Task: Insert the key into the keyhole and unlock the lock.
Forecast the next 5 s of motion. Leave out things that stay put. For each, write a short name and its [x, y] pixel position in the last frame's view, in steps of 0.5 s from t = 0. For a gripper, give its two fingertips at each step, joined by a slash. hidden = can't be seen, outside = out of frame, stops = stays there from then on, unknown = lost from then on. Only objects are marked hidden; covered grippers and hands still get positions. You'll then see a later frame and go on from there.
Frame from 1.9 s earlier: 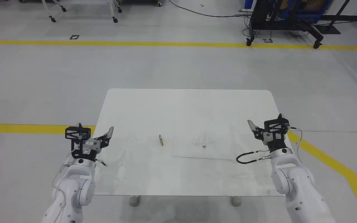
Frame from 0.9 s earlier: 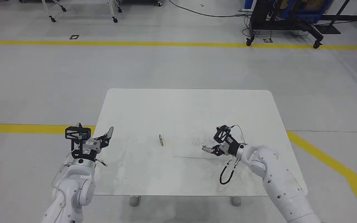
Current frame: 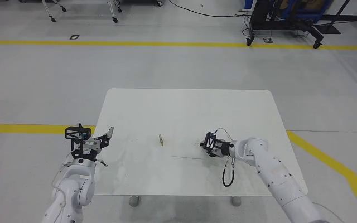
small silver key: hidden hidden hidden [199, 139] [201, 135] [200, 133] [194, 133] [189, 133] stops
robot's left gripper: [82, 124]/[117, 128] [82, 124]/[117, 128] [82, 124]/[117, 128] [82, 124]/[117, 129] [134, 112]/[151, 119] [158, 108]/[158, 104] [177, 123]/[176, 128] [187, 128]/[187, 130] [188, 131]/[188, 132] stops
robot's right gripper: [200, 147]/[201, 146] [198, 146]/[198, 146] [195, 142]/[195, 142] [197, 136]/[197, 136] [202, 131]/[202, 131] [205, 128]/[205, 128] [192, 129]/[192, 129] [190, 128]/[190, 128] [191, 126]/[191, 126] [189, 128]/[189, 128] [189, 129]/[189, 129]

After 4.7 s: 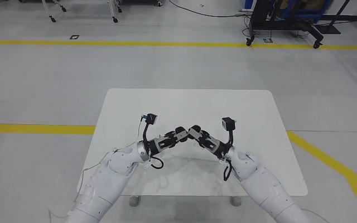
small silver key: [188, 133] [186, 132] [186, 131] [189, 143] [190, 148] [190, 149] [197, 144] stops
robot's left gripper: [188, 132]/[188, 133] [187, 131]/[187, 131] [185, 131]/[185, 131] [188, 145]/[188, 145] [190, 149]/[190, 149] [190, 149]/[190, 149] [187, 140]/[190, 150] [170, 130]/[185, 149] [152, 133]/[173, 141] [159, 137]/[164, 138] [160, 138]/[166, 140]
robot's right gripper: [189, 129]/[189, 129] [190, 131]/[189, 127] [192, 137]/[191, 128] [197, 152]/[197, 136] [192, 151]/[192, 146] [191, 150]/[191, 150] [197, 144]/[197, 144] [200, 143]/[200, 143] stops

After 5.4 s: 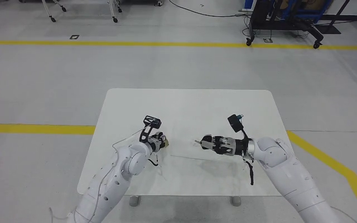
brass padlock: [165, 141] [168, 134] [171, 126] [171, 125] [182, 122] [183, 122] [184, 123] [184, 124] [185, 125] stops
small silver key: [199, 143] [194, 139] [189, 134] [187, 131] [194, 135] [192, 133] stops
robot's left gripper: [165, 137]/[165, 137] [170, 125]/[170, 125] [173, 119]/[173, 119] [173, 119]/[173, 119] [185, 118]/[185, 117] [182, 114]/[182, 113] [186, 118]/[186, 118] [187, 120]/[187, 120] stops
robot's right gripper: [200, 143]/[200, 143] [200, 143]/[200, 143] [190, 135]/[190, 135] [189, 132]/[189, 132] [196, 136]/[196, 136] [192, 134]/[192, 135] [190, 130]/[190, 130] stops

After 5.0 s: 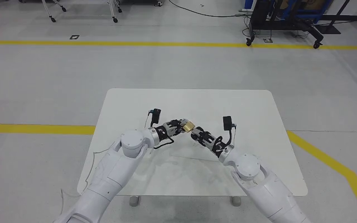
brass padlock: [187, 125] [187, 124] [185, 120] [184, 121] [184, 121] [183, 119] [183, 116] [185, 119] [185, 119] [184, 121] [182, 123]
small silver key: [192, 130] [192, 128] [190, 124] [189, 124] [188, 125] [187, 123] [186, 121] [188, 124] [188, 125] [186, 128] [185, 130]
robot's left gripper: [188, 122]/[188, 122] [188, 120]/[188, 120] [185, 117]/[185, 117] [187, 117]/[187, 117] [187, 117]/[187, 116] [188, 117]/[188, 117] [186, 110]/[186, 110] [188, 113]/[188, 113] [189, 114]/[189, 114] [189, 112]/[189, 112] [182, 106]/[182, 106]
robot's right gripper: [193, 129]/[193, 129] [193, 125]/[194, 128] [196, 121]/[199, 135] [204, 119]/[195, 126] [188, 125]/[188, 125] [186, 124]/[186, 124] [191, 127]/[186, 132] [190, 125]/[184, 131] [186, 128]/[186, 128] [190, 126]/[190, 127] [198, 123]/[187, 137]

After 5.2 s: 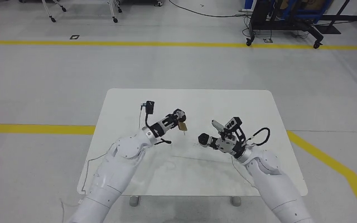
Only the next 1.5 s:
brass padlock: [182, 124] [192, 135] [199, 137] [198, 137]
small silver key: [184, 132] [195, 140] [201, 143] [201, 143]
robot's left gripper: [185, 112]/[185, 111] [194, 129]/[195, 129] [189, 130]/[203, 126] [184, 123]/[191, 112]
robot's right gripper: [215, 120]/[199, 139] [252, 114]/[229, 130] stops

